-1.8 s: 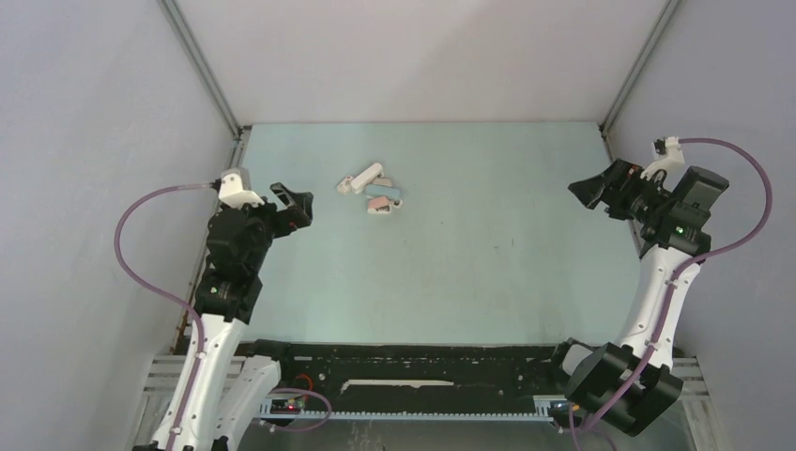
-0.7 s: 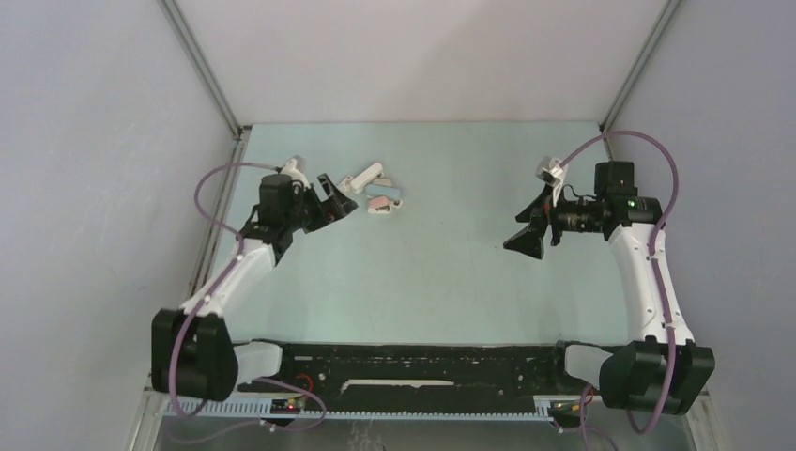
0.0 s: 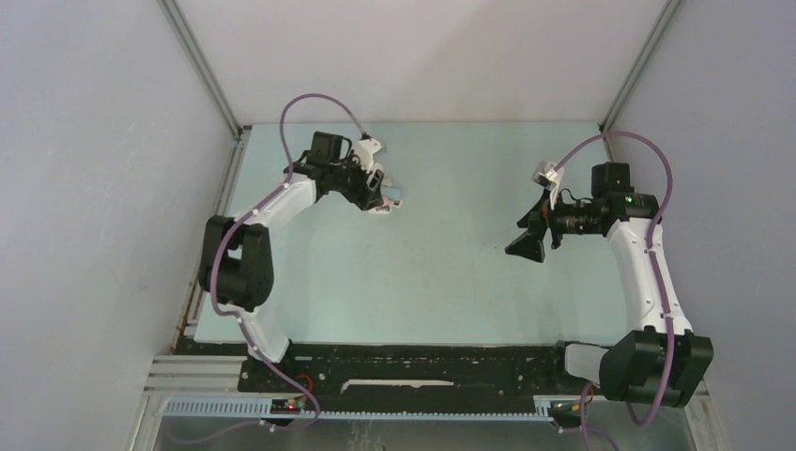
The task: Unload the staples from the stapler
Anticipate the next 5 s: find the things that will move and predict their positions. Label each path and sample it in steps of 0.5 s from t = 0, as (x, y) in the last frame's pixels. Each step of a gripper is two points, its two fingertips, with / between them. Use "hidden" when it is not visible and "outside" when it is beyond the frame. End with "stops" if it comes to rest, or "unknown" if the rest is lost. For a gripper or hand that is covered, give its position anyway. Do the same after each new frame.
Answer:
small pink stapler: (379, 206) (379, 206) (379, 206) (379, 206) (380, 206) (390, 209) (409, 221) (419, 232) stops
robot's left gripper: (368, 190)/(382, 202) (371, 188)/(381, 202) (371, 202)/(378, 215) (372, 202)/(378, 214) (374, 201)/(377, 209) (382, 203)/(385, 209) (405, 216)/(406, 222) (413, 233)/(416, 242) (406, 225)/(417, 246) (368, 222)/(391, 242) (343, 235)/(370, 243)
robot's right gripper: (506, 249)/(517, 225) (507, 242)/(518, 219) (512, 237)/(524, 217) (516, 230)/(528, 211) (518, 228)/(530, 209) (519, 229)/(530, 210) (517, 233)/(527, 214) (509, 242)/(518, 220) (504, 249)/(511, 225) (486, 254)/(485, 223) (450, 237)/(446, 209)

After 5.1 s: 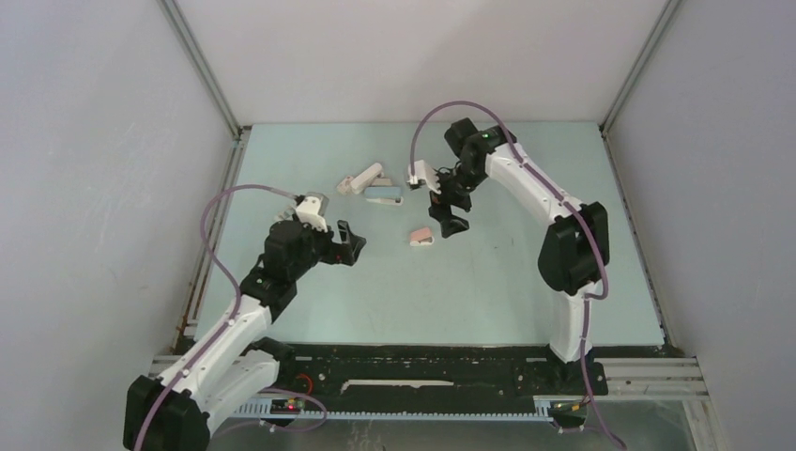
small pink stapler: (422, 237) (422, 237) (422, 237) (429, 233) (436, 233) (439, 251) stops
small gray staple strip: hidden hidden hidden hidden hidden hidden hidden hidden (434, 303) (427, 316) (427, 323)
robot's left gripper: (335, 233)/(364, 239) (325, 234)/(355, 238) (320, 236)/(351, 239) (322, 235)/(352, 239) (346, 225)/(371, 231) (391, 243)/(408, 253) (401, 242)/(418, 256) (420, 240)/(434, 258) (437, 256)/(440, 263) (428, 251)/(431, 257) (419, 237)/(432, 257)
robot's right gripper: (444, 236)/(439, 208) (425, 243)/(421, 219) (422, 241)/(420, 222) (426, 233)/(426, 232) (451, 233)/(451, 230) (453, 249)/(454, 247) stops

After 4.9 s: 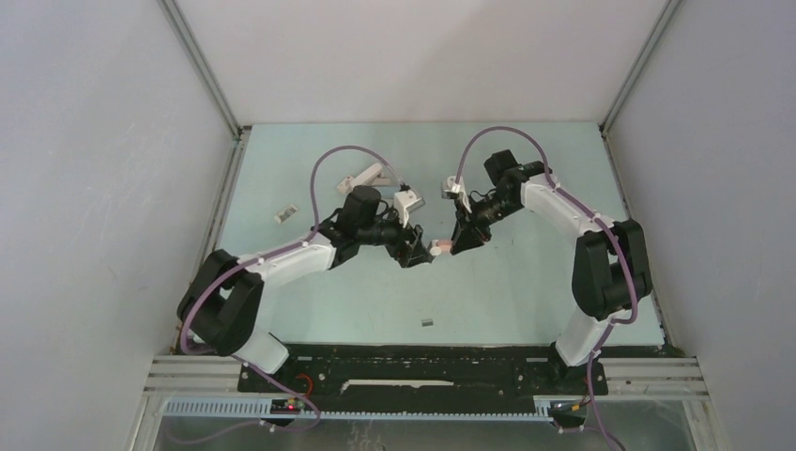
small pink stapler: (442, 248) (450, 238) (507, 191) (539, 194) (538, 196) (518, 196) stops
robot's left gripper: (420, 239)/(433, 258) (373, 211)/(398, 230) (350, 217)/(379, 229) (344, 220)/(374, 231) (343, 221)/(373, 232) (340, 221)/(370, 231) (342, 228)/(372, 236) (339, 224)/(369, 232) (335, 218)/(366, 225) (332, 225)/(361, 229) (331, 226)/(360, 229)
robot's right gripper: (451, 249)/(451, 246) (466, 238)/(466, 235) (520, 195)/(523, 192) (567, 198)/(571, 196) (537, 193)/(540, 190) (521, 193)/(524, 190) (516, 193)/(532, 181) (507, 196)/(520, 179) (464, 272)/(463, 254) (451, 291)/(449, 280) (447, 292)/(445, 282)

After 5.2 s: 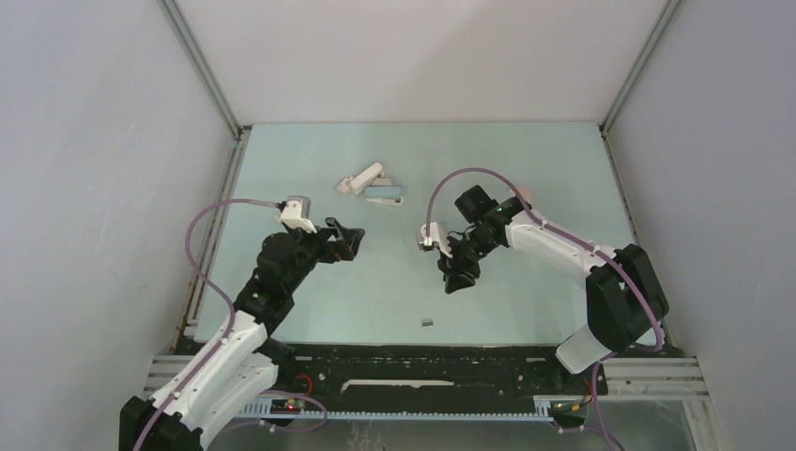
light blue stapler: (384, 194) (384, 194) (384, 194) (384, 194) (385, 195) (386, 196) (386, 198) (386, 204) (386, 210) (386, 220) (386, 221)
robot's left gripper: (332, 229)/(361, 229) (336, 243)/(358, 228) (353, 205)/(370, 182) (373, 196)/(386, 175) (377, 203)/(388, 184) (381, 202)/(389, 187) (381, 207)/(388, 193) (380, 212)/(386, 202) (377, 219)/(383, 211) (375, 234)/(385, 228) (375, 230)/(386, 223)
robot's right gripper: (446, 292)/(444, 281) (450, 284)/(449, 274) (461, 266)/(463, 257) (462, 264)/(464, 255) (462, 263)/(463, 254) (461, 263)/(463, 254) (461, 263)/(462, 254) (460, 263)/(462, 254) (461, 262)/(463, 254) (458, 265)/(459, 256) (452, 265)/(453, 257)

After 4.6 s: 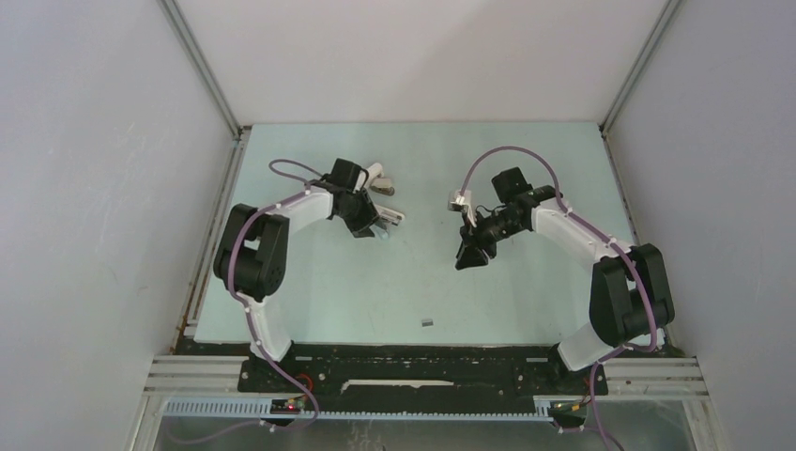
light blue stapler: (386, 221) (387, 221) (386, 221) (386, 222) (387, 226) (390, 228) (391, 230) (391, 230) (408, 211) (425, 190) (422, 189)
robot's left gripper: (375, 234)/(384, 228) (376, 228)/(387, 221) (376, 231)/(382, 228) (376, 230)/(380, 228) (380, 236)/(384, 234) (383, 238)/(387, 236) (385, 241)/(388, 239) (370, 246)/(381, 240) (346, 226)/(366, 219) (360, 209)/(370, 194) (396, 204)/(402, 207)
robot's right gripper: (456, 266)/(457, 258) (450, 266)/(451, 258) (449, 267)/(450, 260) (435, 249)/(438, 242) (403, 240)/(411, 241) (396, 242)/(407, 245) (394, 242)/(402, 245) (395, 242)/(400, 244) (413, 220)/(416, 221) (430, 209)/(434, 207) (430, 205)/(431, 202)

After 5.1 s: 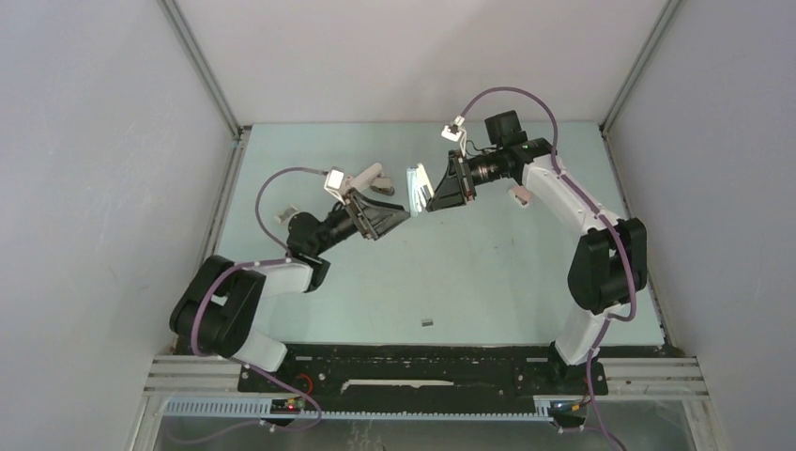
light blue stapler: (419, 189) (422, 189) (432, 194) (435, 200) (436, 207) (438, 214) (430, 216) (423, 216) (396, 224) (359, 239) (327, 252)
small gray staple strip: hidden hidden (449, 244) (465, 237) (470, 235) (470, 235) (470, 235) (470, 235) hidden hidden hidden
robot's left gripper: (404, 207)/(409, 213) (418, 209)/(418, 209) (403, 207)/(404, 210) (401, 213)/(403, 216) (418, 216)/(427, 221) (412, 209)/(420, 206) (426, 214)/(430, 210) (427, 215)/(429, 213) (386, 218)/(389, 215) (337, 243)/(344, 239) (319, 251)/(328, 247)
robot's right gripper: (428, 208)/(428, 204) (428, 209)/(429, 206) (458, 213)/(459, 206) (462, 213)/(463, 205) (455, 236)/(456, 233) (449, 233)/(449, 231) (437, 231)/(437, 231) (433, 236)/(435, 235) (441, 242)/(445, 235) (448, 241)/(452, 232) (449, 242)/(454, 232)

